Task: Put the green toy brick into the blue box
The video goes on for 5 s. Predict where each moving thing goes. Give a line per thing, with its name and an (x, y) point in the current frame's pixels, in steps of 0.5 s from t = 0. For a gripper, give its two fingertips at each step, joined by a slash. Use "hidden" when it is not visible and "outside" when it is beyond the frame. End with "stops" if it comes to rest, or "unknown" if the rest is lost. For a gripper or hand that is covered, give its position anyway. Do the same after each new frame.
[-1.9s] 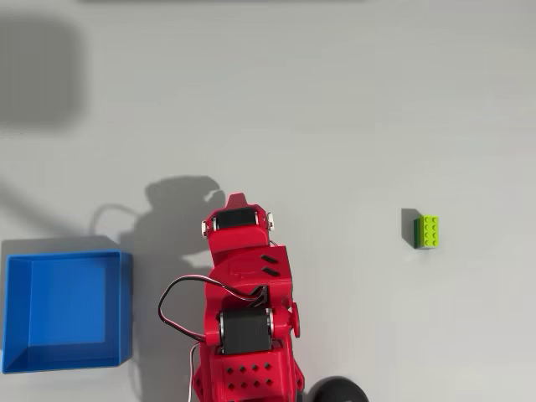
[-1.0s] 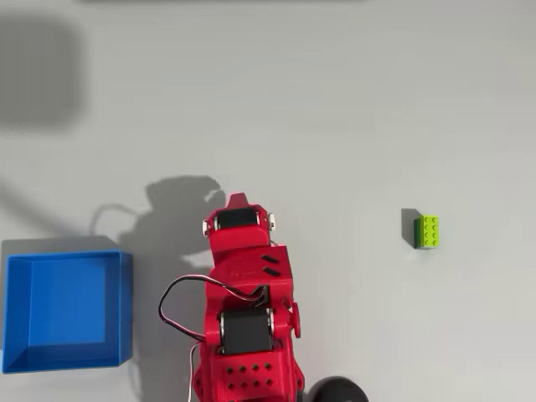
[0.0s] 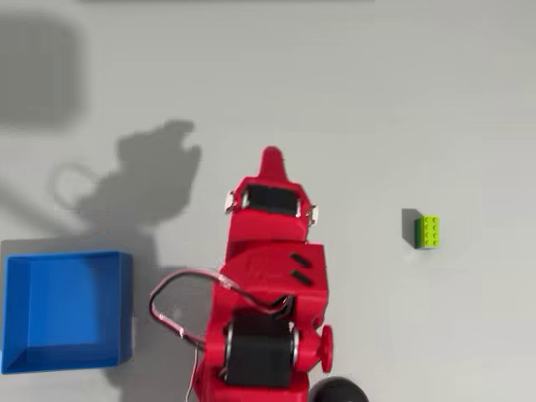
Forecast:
green toy brick: (427, 232) (427, 232) (427, 232) hidden hidden hidden (427, 232) hidden (421, 232) (425, 183) hidden
red robot gripper: (272, 148)/(268, 199) (355, 165)/(327, 221) (403, 196)/(362, 247) (429, 210)/(383, 250) (443, 217)/(401, 246) (443, 222)/(405, 247) (441, 228)/(407, 249) (435, 223)/(408, 242) (429, 227)/(410, 240) (432, 178)/(414, 193) (310, 121)/(304, 139)

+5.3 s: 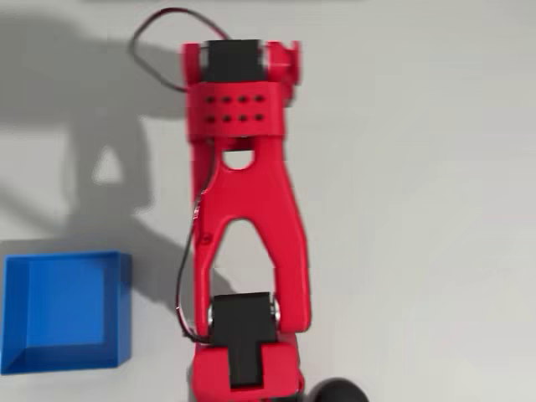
green toy brick: hidden hidden (35, 301) (42, 305) (80, 301) (102, 297) stops
red robot gripper: (237, 86)/(238, 106) (85, 157)/(98, 173) (34, 256)/(54, 267) (30, 301)/(52, 309) (26, 301)/(59, 312) (16, 239)/(59, 265) (95, 138)/(122, 182) (195, 124)/(203, 164) (236, 162)/(238, 188) (253, 196)/(253, 210) (254, 206)/(254, 218)

